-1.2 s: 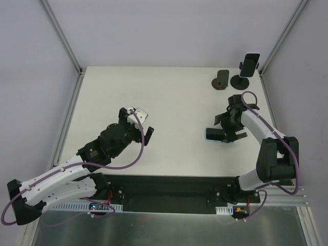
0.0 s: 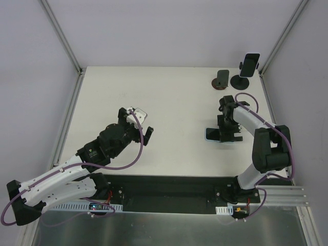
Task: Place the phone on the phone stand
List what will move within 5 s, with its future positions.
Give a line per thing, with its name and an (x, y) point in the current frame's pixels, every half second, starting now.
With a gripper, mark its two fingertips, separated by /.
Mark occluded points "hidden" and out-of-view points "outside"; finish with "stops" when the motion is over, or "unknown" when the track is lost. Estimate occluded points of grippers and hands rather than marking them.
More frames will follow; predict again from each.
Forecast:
black phone with light blue case: (219, 135) (219, 135) (219, 136) (221, 133) (226, 113) (223, 67) (226, 66) (224, 70) stops
robot's right gripper: (220, 126)/(222, 142) (219, 129)/(222, 144) (220, 131)/(221, 143) (221, 131)/(223, 144) (223, 104)/(237, 110) (218, 65)/(232, 63) (222, 66)/(234, 64) (219, 70)/(231, 69) stops

